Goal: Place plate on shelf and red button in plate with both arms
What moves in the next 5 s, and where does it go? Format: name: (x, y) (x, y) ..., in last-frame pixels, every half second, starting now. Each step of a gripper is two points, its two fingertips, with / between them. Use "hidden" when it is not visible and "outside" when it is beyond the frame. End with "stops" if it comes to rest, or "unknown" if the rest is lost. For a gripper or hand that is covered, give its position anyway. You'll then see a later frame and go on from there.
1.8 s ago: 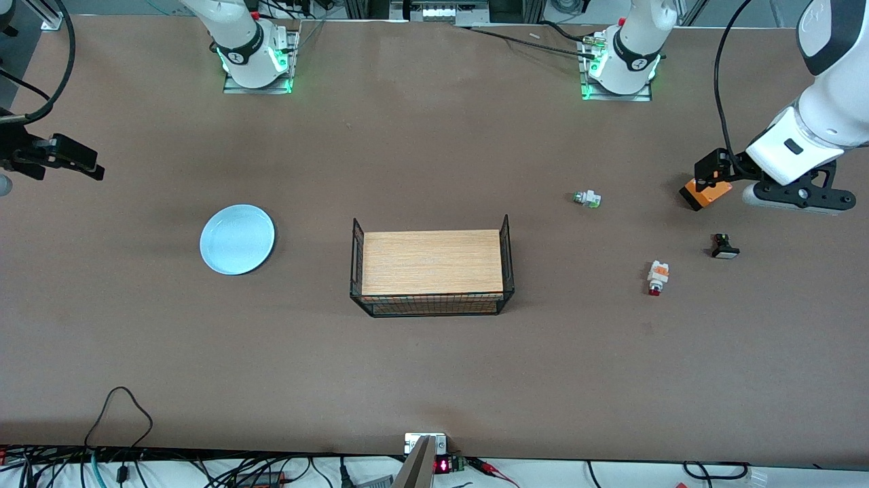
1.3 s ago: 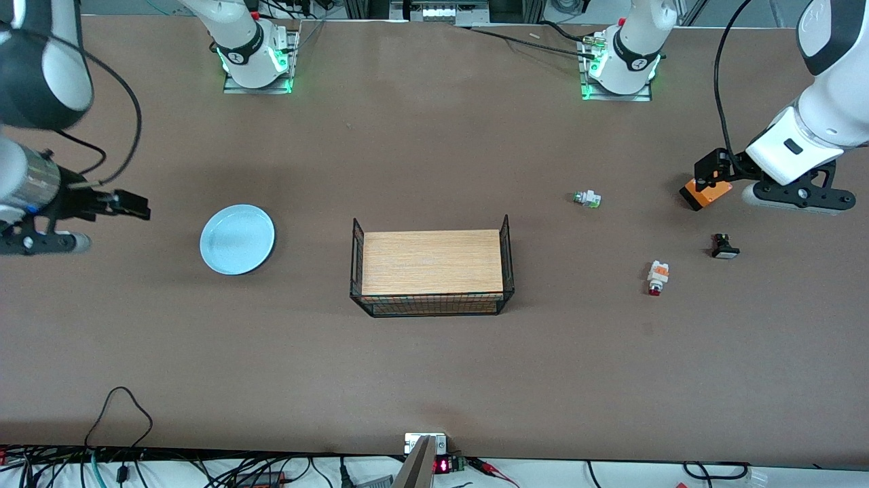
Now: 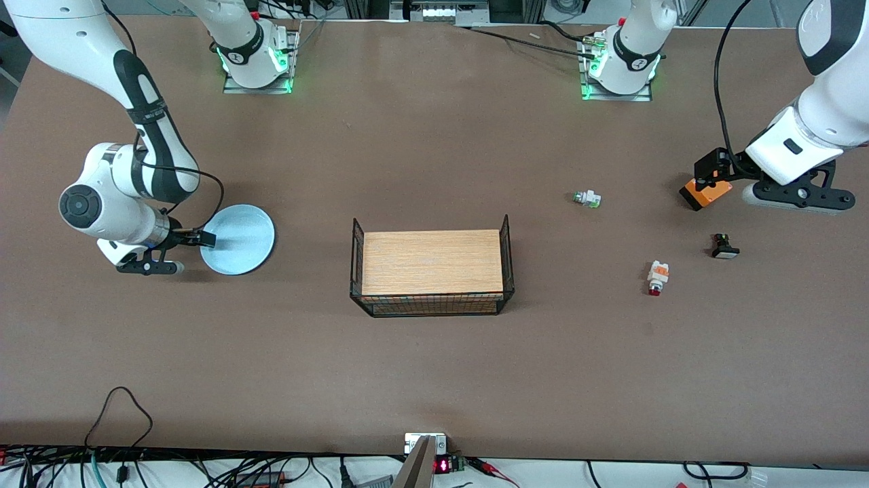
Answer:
light blue plate: (238, 240) (238, 240) (234, 236) (229, 230) (224, 222) (284, 219) (362, 217) (403, 222) (419, 241) (424, 249) (424, 253)
robot's right gripper: (175, 242)/(210, 244) (193, 234)/(213, 235) (202, 233)/(205, 233) (183, 226)/(184, 226) (182, 207)/(183, 207) (249, 186)/(250, 187) (331, 179)/(332, 180) (376, 180)/(377, 181) (393, 207)/(394, 208) (393, 219)/(394, 220) (390, 222)/(399, 230)

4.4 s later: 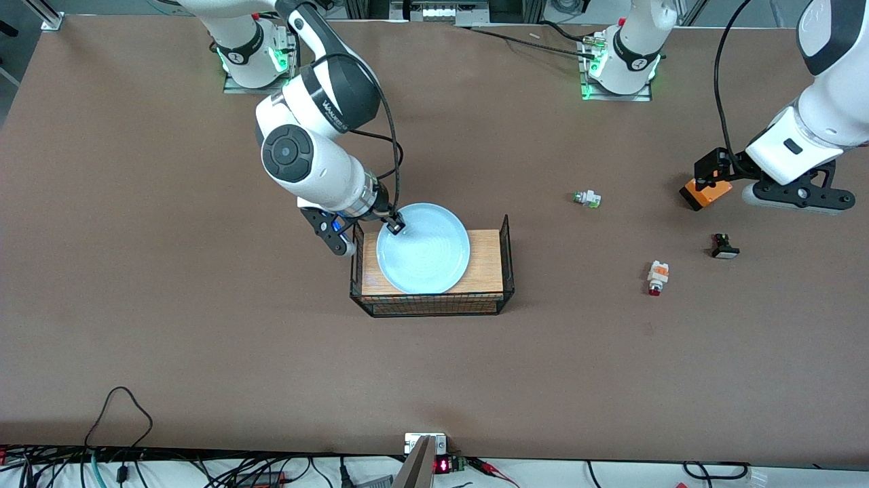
red push button with white body: (657, 278) (657, 278) (657, 278) (657, 278) (657, 278) (657, 278) (656, 283) (623, 261) (540, 247) (445, 257) (430, 255)
robot's left gripper: (699, 186)/(751, 193) (699, 184)/(751, 190) (694, 177)/(744, 183) (679, 223)/(724, 235) (653, 262)/(691, 277) (645, 266)/(679, 279) (649, 275)/(664, 281) (633, 253)/(650, 260) (529, 226)/(546, 230) (428, 252)/(447, 254) (421, 250)/(440, 252)
robot's right gripper: (395, 217)/(396, 217) (392, 223)/(396, 227) (367, 207)/(393, 230) (260, 204)/(301, 218) (147, 228)/(194, 234) (99, 220)/(152, 222) (73, 204)/(124, 210) (66, 183)/(118, 188) stops

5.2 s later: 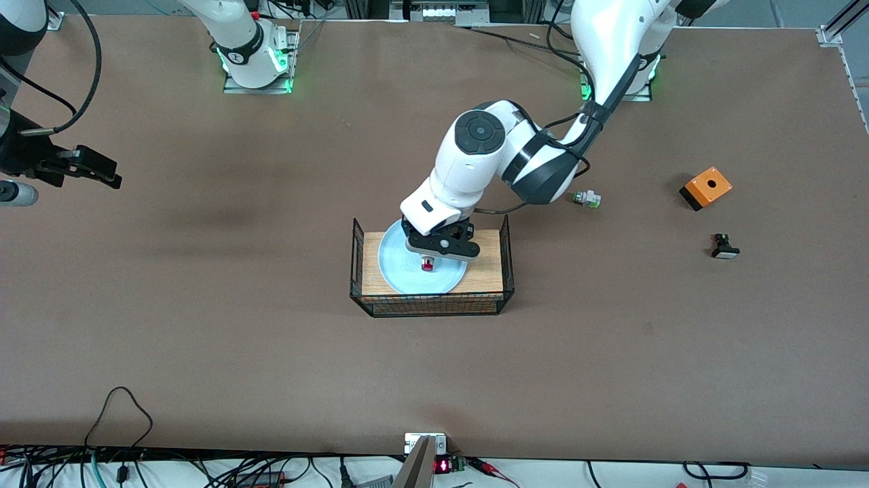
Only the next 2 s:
robot's left gripper: (420, 245)/(437, 249) (417, 233)/(459, 238) (531, 186)/(584, 183) (665, 196)/(721, 201) (705, 192)/(758, 196)

